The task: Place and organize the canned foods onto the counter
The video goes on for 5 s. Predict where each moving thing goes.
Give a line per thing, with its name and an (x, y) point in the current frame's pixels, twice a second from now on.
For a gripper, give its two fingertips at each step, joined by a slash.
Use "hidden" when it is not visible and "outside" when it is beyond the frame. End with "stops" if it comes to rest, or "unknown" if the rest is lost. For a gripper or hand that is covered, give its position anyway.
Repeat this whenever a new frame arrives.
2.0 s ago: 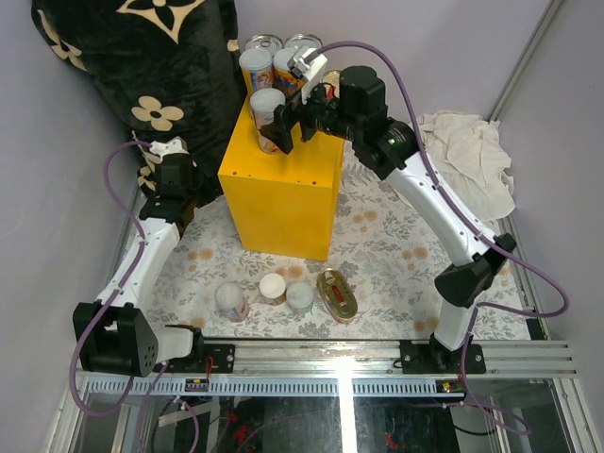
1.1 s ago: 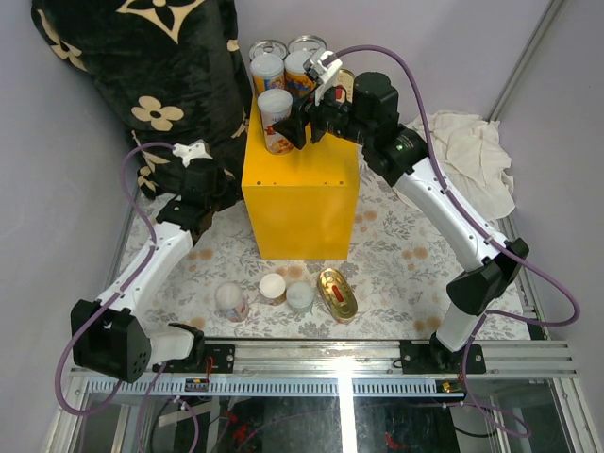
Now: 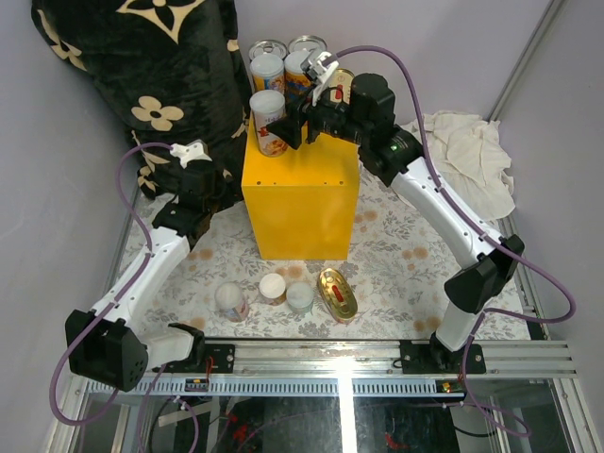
tall white can with red label: (232, 302) (232, 302) (232, 302) (232, 302) (232, 302) (227, 300) (226, 298) (232, 292) (255, 276) (292, 227) (325, 151)
robot's left gripper: (218, 197)/(247, 183) (217, 197)/(246, 183) (208, 195)/(237, 181) (198, 209)/(228, 196) (196, 221)/(228, 211) (194, 222)/(225, 212) (194, 219)/(226, 210) (196, 219)/(228, 211) (188, 217)/(220, 208) (191, 217)/(223, 209) (192, 206)/(224, 196)
robot's right gripper: (267, 127)/(281, 109) (263, 125)/(277, 107) (263, 135)/(284, 108) (300, 216)/(314, 180) (249, 328)/(248, 291) (232, 322)/(237, 290) (216, 309)/(226, 281) (225, 310)/(232, 287) (245, 289)/(251, 259) (279, 235)/(295, 205) (305, 153)/(333, 130)

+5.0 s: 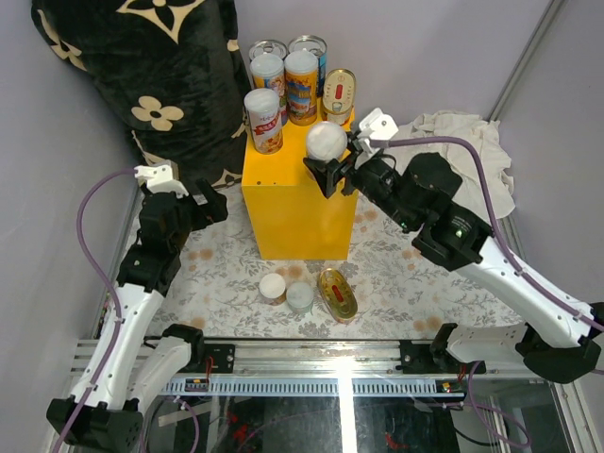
tall white can with red label: (326, 152) (317, 130) (314, 120) (311, 118) (303, 118) stops
short yellow can with white lid: (273, 289) (273, 289) (273, 289) (273, 289) (273, 289) (273, 289) (273, 289) (273, 289) (273, 289) (273, 285) (266, 268)
robot's left gripper: (191, 205)/(223, 196) (198, 206)/(229, 198) (195, 207)/(227, 199) (197, 207)/(228, 199) (200, 186)/(229, 176) (196, 158)/(220, 144) (187, 162)/(211, 148) (191, 167)/(215, 153) (188, 179)/(213, 164) (184, 187)/(215, 176) (174, 190)/(208, 180)
robot's right gripper: (306, 156)/(333, 133) (299, 133)/(323, 113) (294, 119)/(323, 97) (311, 118)/(337, 96) (305, 117)/(319, 104) (309, 128)/(335, 107) (289, 240)/(297, 199) (275, 298)/(280, 267) (268, 300)/(275, 269) (267, 294)/(272, 270) (260, 282)/(268, 257)

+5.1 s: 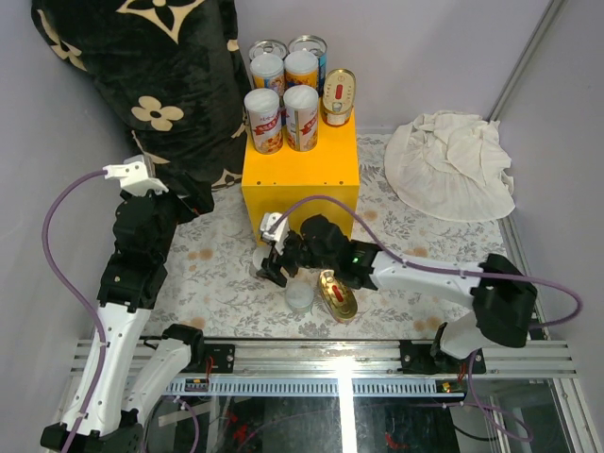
short yellow can with white lid: (264, 263) (280, 198) (275, 159) (279, 155) (274, 156) (268, 156) stops
oval gold tin: (337, 295) (337, 295) (337, 295) (337, 295) (337, 295) (337, 295) (337, 295) (337, 295) (337, 295) (337, 295) (336, 276)
robot's left gripper: (173, 191)/(207, 180) (172, 194)/(206, 183) (175, 197)/(209, 187) (181, 199)/(215, 190) (182, 199)/(216, 190) (182, 199)/(216, 191) (184, 199)/(217, 192) (186, 200)/(220, 193) stops
robot's right gripper: (257, 273)/(266, 248) (273, 203)/(293, 173) (261, 165)/(284, 138) (268, 160)/(291, 136) (258, 155)/(280, 131) (249, 162)/(276, 132) (260, 165)/(288, 134) (318, 209)/(347, 180) (328, 282)/(354, 262) (323, 304)/(349, 285) (329, 304)/(350, 291)

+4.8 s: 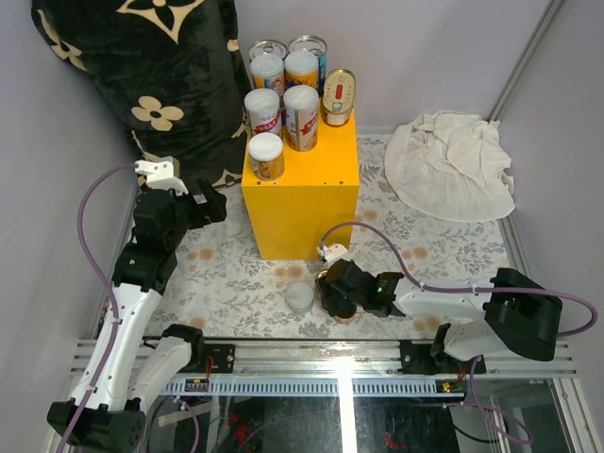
oval gold tin: (337, 295) (335, 235) (329, 175) (351, 139) (339, 139) (340, 134) (341, 142) stops
robot's right gripper: (326, 303)/(345, 291) (323, 265)/(347, 250) (311, 184)/(343, 169) (333, 140)/(368, 139) (321, 142)/(354, 141) (326, 134)/(359, 136) (325, 143)/(358, 144) (320, 142)/(352, 143) (319, 143)/(353, 144) (318, 144)/(354, 143) (323, 143)/(356, 143)

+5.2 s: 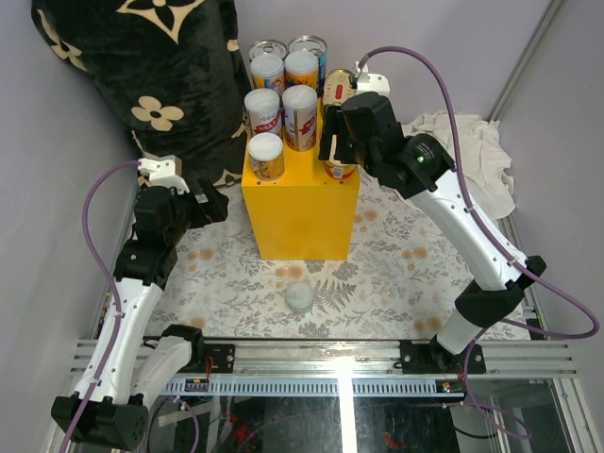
short pale blue can: (300, 297) (300, 297) (300, 297) (300, 297) (300, 297) (300, 297) (298, 297) (299, 297) (293, 230) (289, 175) (294, 169)
robot's right gripper: (323, 142)/(356, 143) (324, 134)/(365, 134) (341, 202)/(367, 174) (310, 310)/(324, 280) (302, 311)/(314, 282) (288, 306)/(300, 277) (286, 307)/(296, 278) (289, 308)/(296, 283) (268, 255)/(278, 222) (266, 175)/(289, 144) (282, 163)/(306, 139)

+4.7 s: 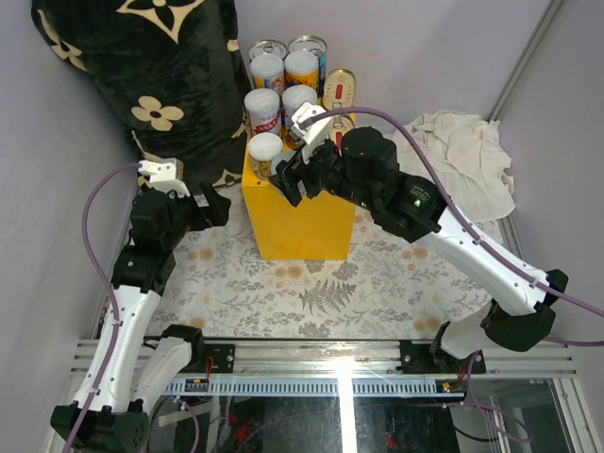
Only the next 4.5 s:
short pale blue can: (288, 174) (299, 165) (307, 158) (307, 158) (306, 157) (306, 157) (307, 157) (303, 156) stops
robot's left gripper: (197, 203)/(229, 199) (197, 203)/(229, 200) (198, 204)/(230, 200) (198, 204)/(230, 200) (199, 204)/(230, 200) (199, 204)/(231, 200) (199, 204)/(231, 200) (199, 204)/(231, 200) (199, 204)/(230, 200) (192, 183)/(225, 180)
robot's right gripper: (271, 176)/(293, 150) (284, 160)/(309, 137) (289, 157)/(313, 135) (290, 156)/(314, 136) (289, 153)/(313, 134) (281, 151)/(311, 126) (306, 158)/(336, 135) (301, 158)/(322, 141) (299, 158)/(322, 140) (345, 144)/(370, 136)

